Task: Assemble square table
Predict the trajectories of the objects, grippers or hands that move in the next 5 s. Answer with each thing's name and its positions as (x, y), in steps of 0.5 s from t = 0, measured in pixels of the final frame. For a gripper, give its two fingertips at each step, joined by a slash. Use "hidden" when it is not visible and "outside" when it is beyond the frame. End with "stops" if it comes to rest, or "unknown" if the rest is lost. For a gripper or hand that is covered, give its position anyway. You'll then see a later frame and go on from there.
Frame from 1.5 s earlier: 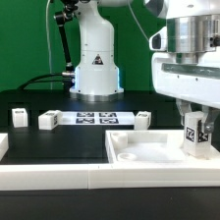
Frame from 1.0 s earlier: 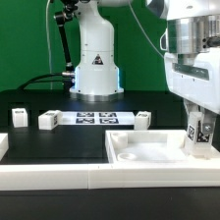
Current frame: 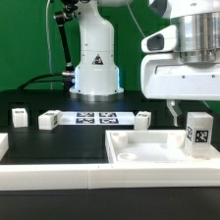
gripper: (186, 126)/outside (184, 128)/outside (182, 129)/outside (191, 129)/(209, 127) (189, 128)/(209, 128) (189, 127)/(206, 130) (193, 126)/(204, 130) (192, 126)/(203, 131) (181, 126)/(217, 131) (179, 127)/outside (180, 129)/outside

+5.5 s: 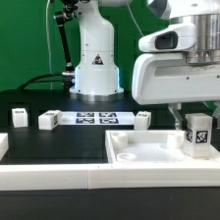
gripper: (183, 130)/(214, 128) (189, 129)/(208, 128) (189, 129)/(208, 130) (191, 128)/(206, 131) (195, 128)/(203, 132) (194, 127)/(205, 133) (183, 126)/(216, 133) (180, 127)/outside (179, 128)/outside (185, 129)/(211, 129) (189, 129)/(208, 129)

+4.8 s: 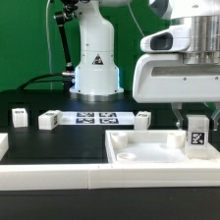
gripper: (189, 129)/(207, 129) (189, 129)/(208, 130) (192, 128)/(207, 131) (200, 127)/(207, 131) (200, 126)/(208, 133) (189, 124)/(217, 133) (184, 125)/outside (182, 127)/outside (181, 129)/outside (191, 129)/(210, 129) (189, 128)/(208, 130)

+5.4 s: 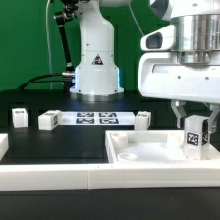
white table leg with tags: (197, 137) (197, 137) (195, 138) (196, 138) (196, 138) (196, 138) (195, 138) (191, 138) (187, 137) (179, 137) (179, 137)
white square tabletop: (161, 151) (161, 151) (158, 151) (158, 151) (158, 151) (158, 151) (158, 151) (156, 150) (152, 150) (145, 148) (145, 148)
gripper: (189, 128)/(206, 130) (191, 127)/(202, 131) (186, 126)/(203, 133) (178, 125)/(212, 133) (177, 126)/(218, 130) (178, 128)/outside (175, 129)/(215, 128) (186, 129)/(204, 129) (180, 128)/(199, 130) (171, 127)/(189, 130) (161, 110)/(201, 113)

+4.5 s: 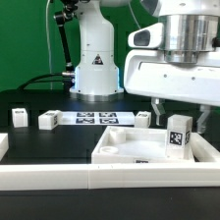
gripper: (171, 127)/(189, 130) (161, 110)/(201, 113) (160, 110)/(201, 115) (156, 108)/(196, 111) (148, 101)/(186, 102) (130, 103)/(164, 104) (125, 106)/(157, 108) (126, 109)/(155, 111) (124, 109)/(152, 112) (120, 111)/(148, 112) (124, 109)/(152, 110)

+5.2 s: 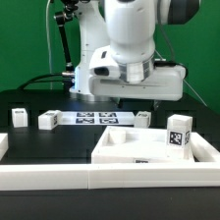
white table leg with tags: (143, 121) (143, 121) (143, 121) (142, 121) (141, 121) (139, 120) (133, 117) (127, 113) (126, 102) (124, 97) (120, 96)
gripper: (124, 108)/(152, 109) (123, 109)/(152, 111) (121, 112)/(149, 115) (126, 119)/(154, 122) (130, 122)/(153, 124) (135, 122)/(147, 123) (124, 113)/(137, 114) (120, 111)/(133, 111) (117, 101)/(131, 100) (116, 92)/(130, 92) (108, 82)/(124, 81)

